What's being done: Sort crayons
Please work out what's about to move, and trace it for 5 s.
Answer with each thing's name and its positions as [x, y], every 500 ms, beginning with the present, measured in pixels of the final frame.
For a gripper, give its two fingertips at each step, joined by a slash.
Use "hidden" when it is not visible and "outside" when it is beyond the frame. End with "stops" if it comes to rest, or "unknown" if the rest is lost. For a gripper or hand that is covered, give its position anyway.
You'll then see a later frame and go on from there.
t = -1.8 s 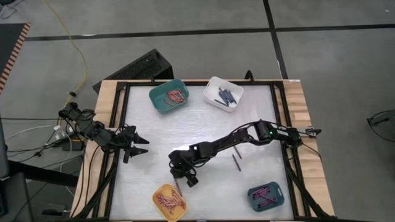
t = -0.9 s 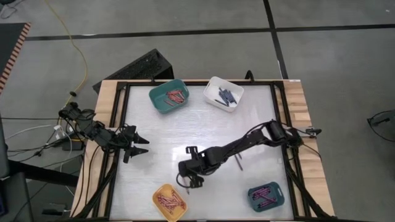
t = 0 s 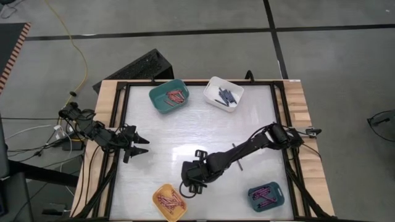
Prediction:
robot's right gripper: [191, 176]/[192, 170] [194, 173]/[196, 168] [195, 173]/[198, 168] [199, 175]/[201, 170] [199, 174]/[200, 173] [189, 165]/[189, 165] [162, 134]/[162, 134] [159, 98]/[159, 98] [166, 87]/[166, 87] [170, 84]/[171, 83] [169, 88]/[170, 86]

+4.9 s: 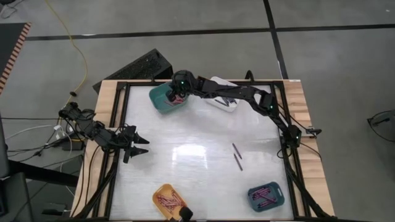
purple crayon: [237, 151] [237, 151] [237, 151] hidden [236, 152] [235, 155] [233, 158] hidden [239, 168] hidden hidden
purple crayon: [237, 162] [237, 162] [237, 162] [237, 162] [237, 163] [237, 166] [236, 170] [241, 175] [243, 177] hidden hidden
robot's right gripper: [171, 84]/[172, 83] [195, 110]/[196, 108] [220, 132]/[221, 130] [240, 142]/[242, 140] [234, 144]/[238, 140] [234, 146]/[237, 143] [226, 152]/[227, 146] [229, 163]/[229, 158] [232, 163]/[232, 157] [240, 167]/[240, 161] [242, 168]/[241, 162]

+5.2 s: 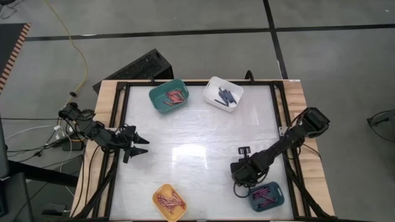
purple crayon: hidden hidden [240, 162] hidden [269, 187] [268, 198] [262, 197] [262, 197] hidden hidden hidden
robot's right gripper: [241, 166]/[241, 163] [238, 160]/[238, 159] [246, 164]/[246, 164] [275, 185]/[276, 185] [271, 187]/[271, 187] [272, 194]/[272, 194] [270, 199]/[270, 199] [269, 200]/[269, 196] [268, 199]/[268, 195] [264, 188]/[264, 183] [256, 178]/[257, 174]

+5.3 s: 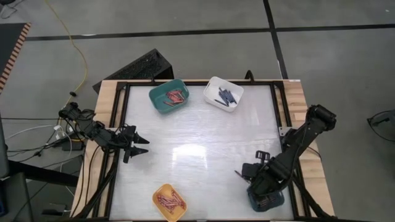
robot's right gripper: [253, 176]/[254, 172] [246, 168]/[247, 165] [242, 169]/[243, 165] [241, 170]/[242, 167] [244, 169]/[246, 165] [250, 169]/[251, 166] [250, 170]/[251, 169] [241, 174]/[243, 172] [237, 173]/[238, 170] [238, 172]/[240, 168] [242, 176]/[243, 172]

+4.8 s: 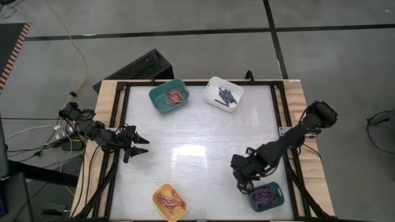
robot's right gripper: [240, 175]/[241, 171] [246, 177]/[248, 172] [241, 171]/[243, 165] [238, 165]/[240, 159] [236, 159]/[240, 152] [235, 156]/[238, 149] [236, 155]/[240, 149] [237, 156]/[241, 149] [239, 159]/[243, 153] [242, 162]/[246, 156] [242, 169]/[246, 163]

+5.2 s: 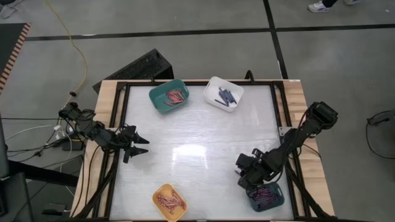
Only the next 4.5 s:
robot's right gripper: [241, 172]/[244, 166] [240, 174]/[244, 166] [239, 173]/[244, 165] [239, 172]/[243, 164] [239, 172]/[243, 164] [239, 171]/[243, 163] [238, 170]/[243, 162] [237, 167]/[241, 159] [237, 164]/[241, 155] [237, 164]/[240, 155]

